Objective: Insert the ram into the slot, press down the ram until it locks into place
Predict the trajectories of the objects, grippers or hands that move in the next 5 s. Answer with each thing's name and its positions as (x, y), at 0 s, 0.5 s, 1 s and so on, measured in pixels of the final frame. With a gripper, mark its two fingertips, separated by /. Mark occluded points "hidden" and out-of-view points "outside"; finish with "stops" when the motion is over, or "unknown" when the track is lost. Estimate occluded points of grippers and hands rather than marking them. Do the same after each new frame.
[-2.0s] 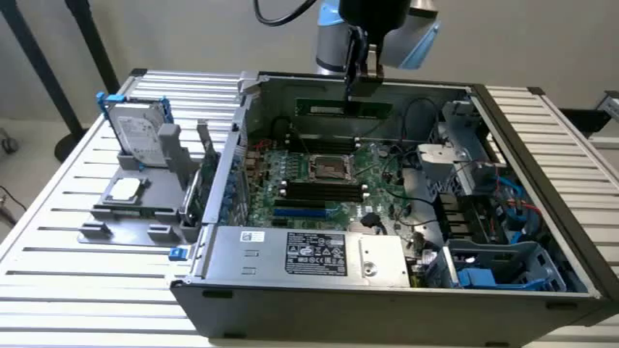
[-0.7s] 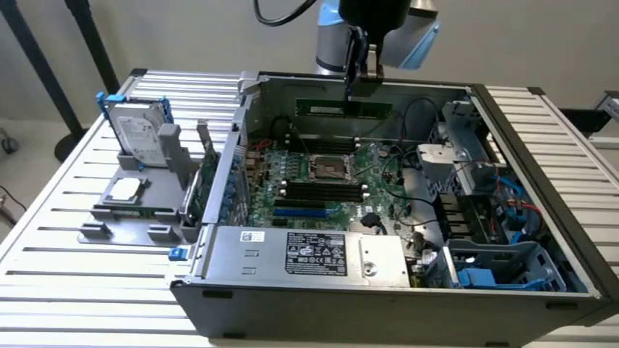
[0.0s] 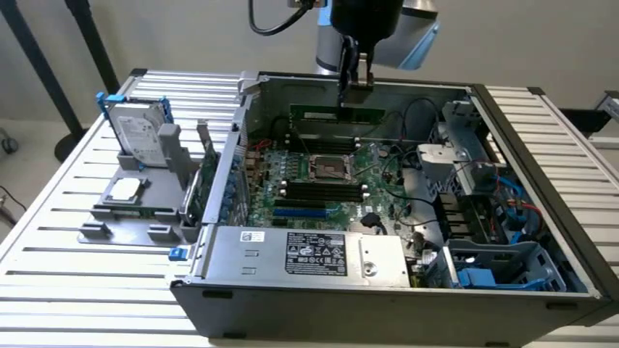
green RAM stick: (337, 115) (332, 120) (329, 125) (328, 129) (327, 134) (327, 138) (327, 142) (328, 146) (328, 150) (327, 155) (327, 159)
gripper: (343, 115)/(344, 116) (338, 120)/(338, 122) (335, 125)/(335, 126) (334, 130)/(334, 131) (333, 134)/(333, 136) (333, 139)/(333, 140) (333, 143)/(333, 145) (333, 148)/(333, 149) (334, 152)/(334, 154) (333, 156)/(334, 158) (333, 160)/(333, 162)

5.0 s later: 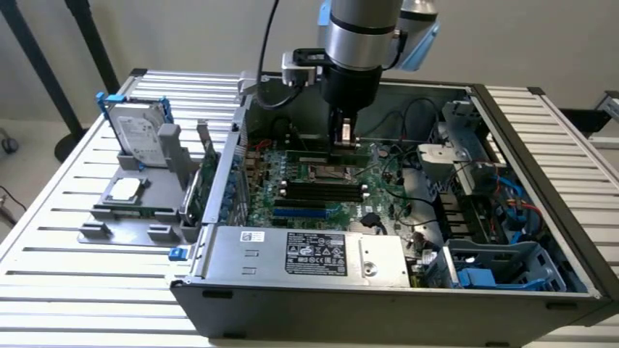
green RAM stick: (327, 159) (326, 163) (326, 168) (326, 174) (325, 178) (325, 182) (325, 183) stops
gripper: (333, 160)/(333, 162) (332, 165)/(332, 166) (332, 170)/(332, 171) (331, 174)/(331, 176) (330, 179)/(330, 181) (330, 183)/(330, 185) (331, 185)/(331, 186) stops

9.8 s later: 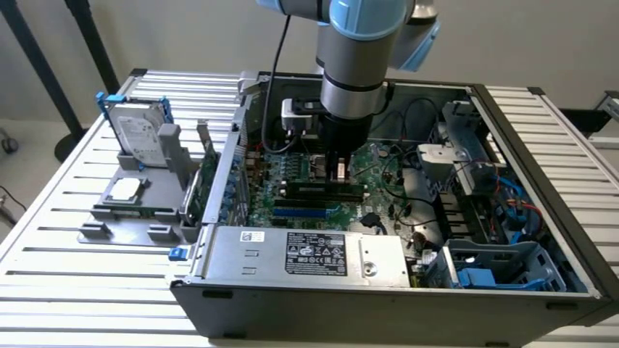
gripper: (330, 190)/(330, 192) (329, 191)/(330, 192) (329, 191)/(329, 193) (329, 191)/(329, 193) (329, 188)/(330, 195) (330, 180)/(331, 189) (329, 176)/(330, 184) stops

